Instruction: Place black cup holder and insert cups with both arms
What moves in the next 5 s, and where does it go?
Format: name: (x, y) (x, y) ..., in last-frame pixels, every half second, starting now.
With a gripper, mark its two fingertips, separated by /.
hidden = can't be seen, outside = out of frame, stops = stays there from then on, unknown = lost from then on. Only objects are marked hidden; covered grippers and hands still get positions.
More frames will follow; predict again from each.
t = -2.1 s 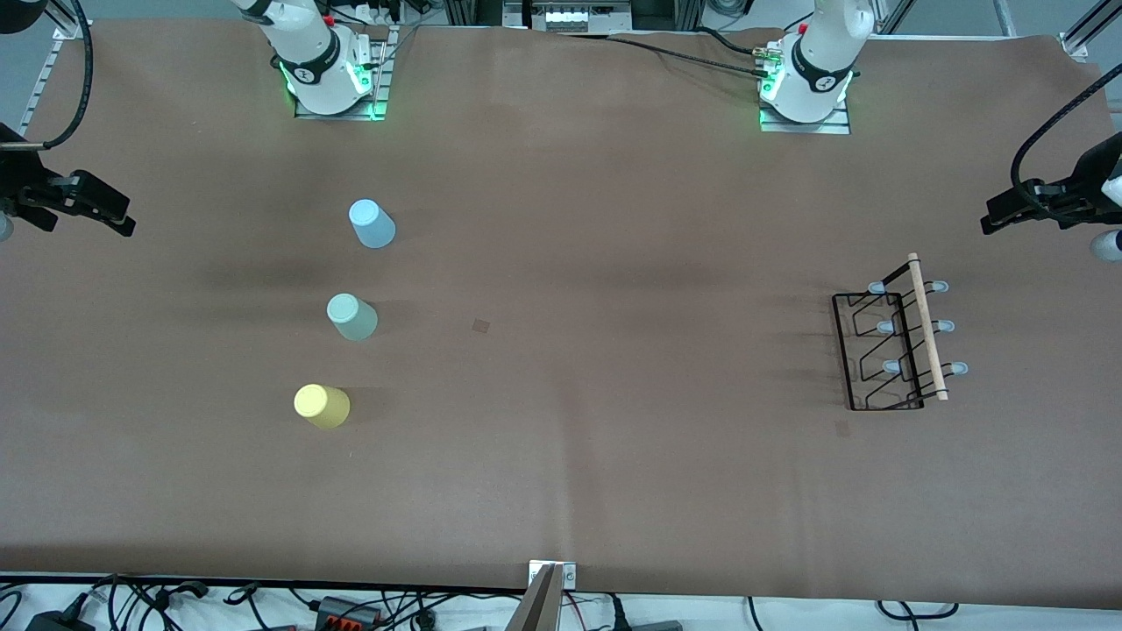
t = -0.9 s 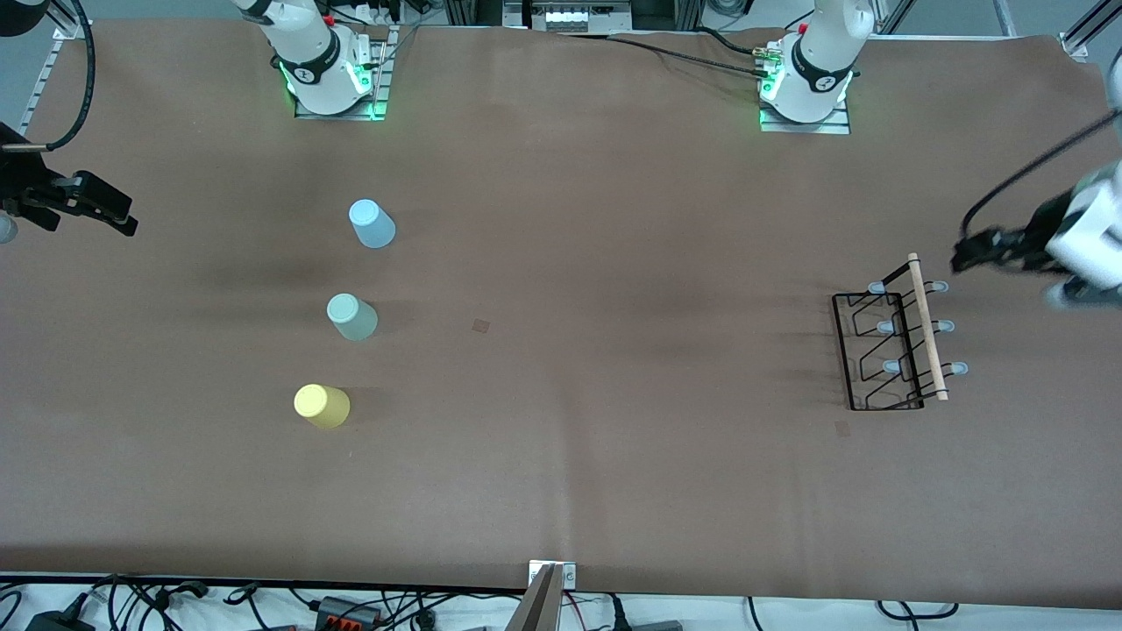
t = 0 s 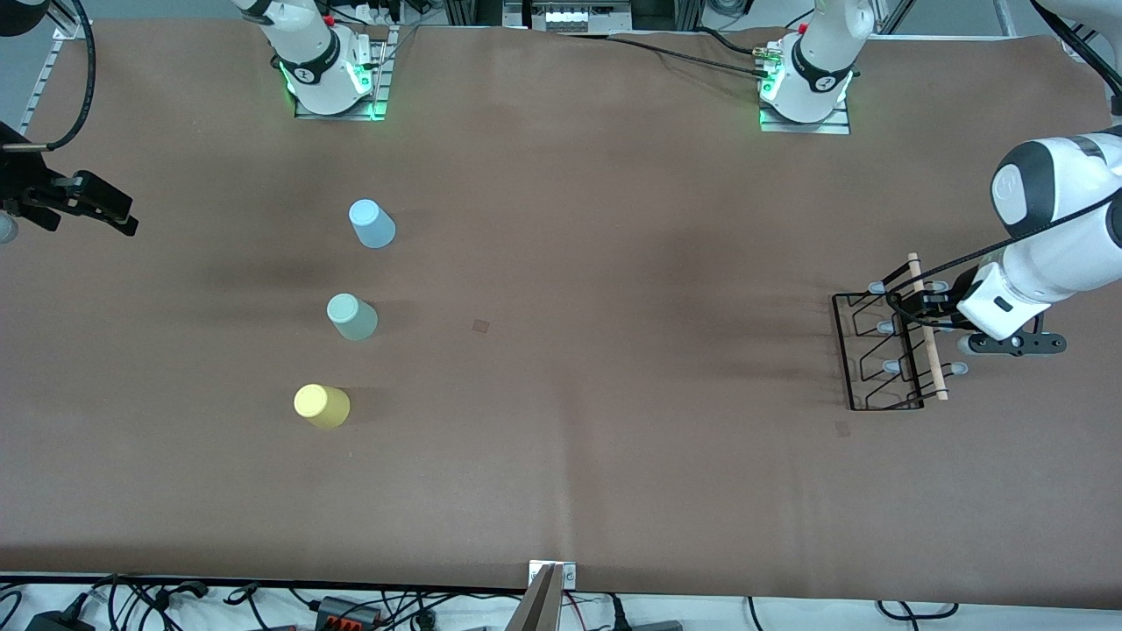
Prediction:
black wire cup holder with wooden handle: (894, 340) (893, 340) (811, 319) (730, 298) (648, 279) (583, 306) (564, 325) (562, 330) stops
robot's left gripper: (906, 318)/(951, 319) (907, 314)/(935, 313) (908, 311)/(917, 311) (815, 290)/(825, 290) (651, 237)/(661, 237) (568, 275)/(577, 275) (560, 298)/(569, 298) (552, 293)/(562, 293) (576, 305)/(605, 303) (715, 327)/(749, 323) (823, 317)/(884, 311)
robot's right gripper: (60, 225)/(131, 230) (60, 226)/(132, 230) (63, 226)/(134, 230) (63, 226)/(134, 230) (64, 226)/(135, 230) (80, 232)/(150, 235) (200, 279)/(259, 276) (279, 320)/(329, 316) (308, 313)/(355, 311) (320, 309)/(365, 309) (327, 307)/(358, 307)

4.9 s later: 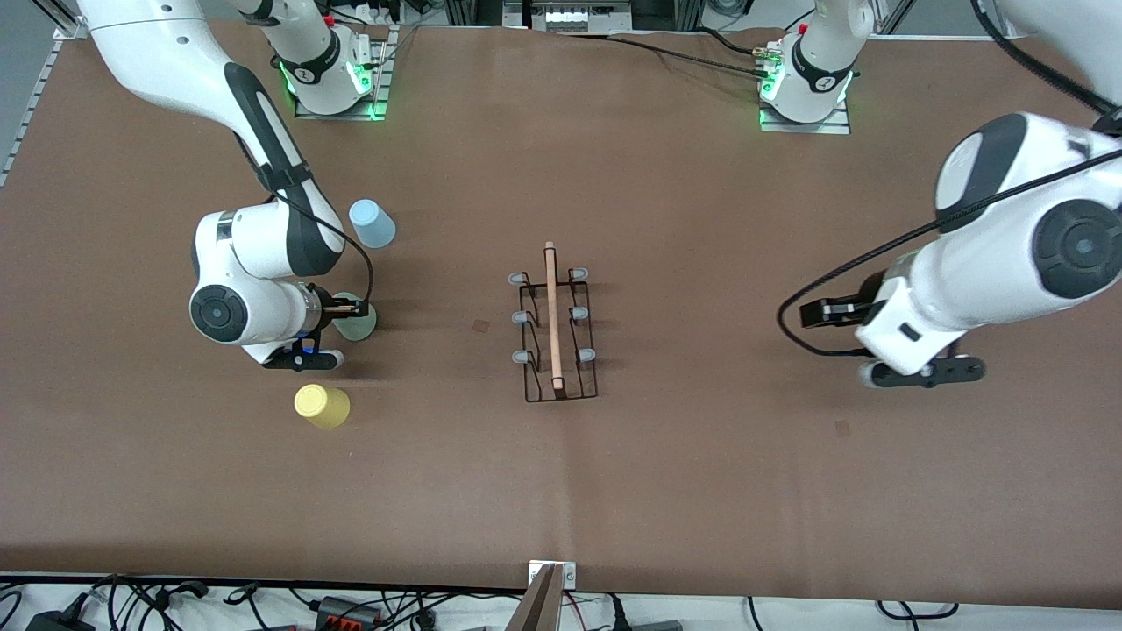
pale green cup: (351, 315) (375, 304) (480, 273) (516, 274) (517, 286) stops
yellow cup: (321, 405) (321, 405) (321, 405) (321, 405) (321, 405) (321, 405) (321, 405) (321, 405) (324, 405) (330, 405) (379, 394)
robot's left gripper: (806, 320)/(860, 317) (982, 268)/(1057, 257) (1011, 213)/(1089, 208) (953, 217)/(1025, 217) (988, 224)/(1054, 219) (970, 217)/(1036, 213) stops
robot's right gripper: (327, 307)/(358, 307) (345, 291)/(381, 289) (450, 258)/(486, 255) (489, 256)/(524, 254) (491, 268)/(532, 266) (396, 304)/(450, 314) (255, 383)/(306, 398) (274, 403)/(322, 416) (289, 398)/(335, 409) (299, 402)/(332, 408) (375, 377)/(413, 374)

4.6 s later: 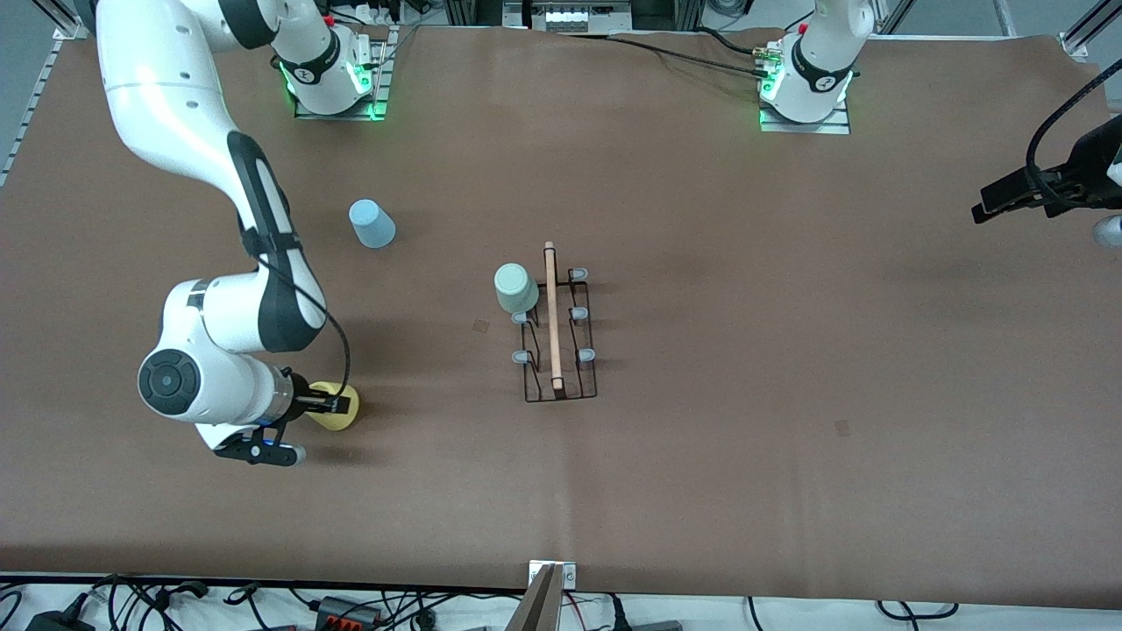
yellow cup: (331, 405) (397, 390) (462, 376) (506, 365) (529, 358) (528, 361) (523, 366) (529, 360) stops
robot's right gripper: (310, 399)/(343, 404) (404, 367)/(443, 363) (458, 359)/(497, 359) (496, 344)/(533, 342) (508, 348)/(544, 345) (505, 354)/(542, 351) (494, 353)/(547, 349) (364, 342)/(425, 345) (176, 332)/(243, 341) (90, 326)/(157, 337) (40, 276)/(110, 285)

